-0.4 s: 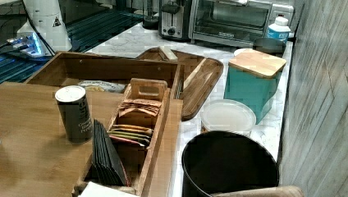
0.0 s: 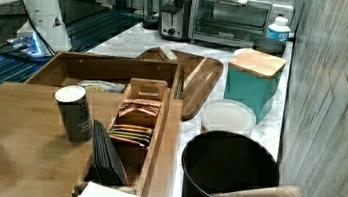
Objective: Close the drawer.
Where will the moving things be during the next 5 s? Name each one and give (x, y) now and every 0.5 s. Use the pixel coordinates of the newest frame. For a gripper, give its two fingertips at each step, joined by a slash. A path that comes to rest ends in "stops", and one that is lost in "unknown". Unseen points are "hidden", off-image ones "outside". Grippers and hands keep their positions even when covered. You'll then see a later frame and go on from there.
wooden drawer: (109, 78) (109, 78) (109, 78) (109, 78) (109, 78) (109, 78) (109, 78) (108, 79) (100, 92) hidden hidden
black robot gripper: outside outside (190, 34)/(191, 31) (180, 39)/(182, 36) (164, 48)/(165, 45) (147, 57)/(149, 54) (134, 63)/(136, 59) (125, 64)/(127, 61) (121, 77)/(123, 73) (117, 94)/(119, 91) (111, 100)/(113, 96)

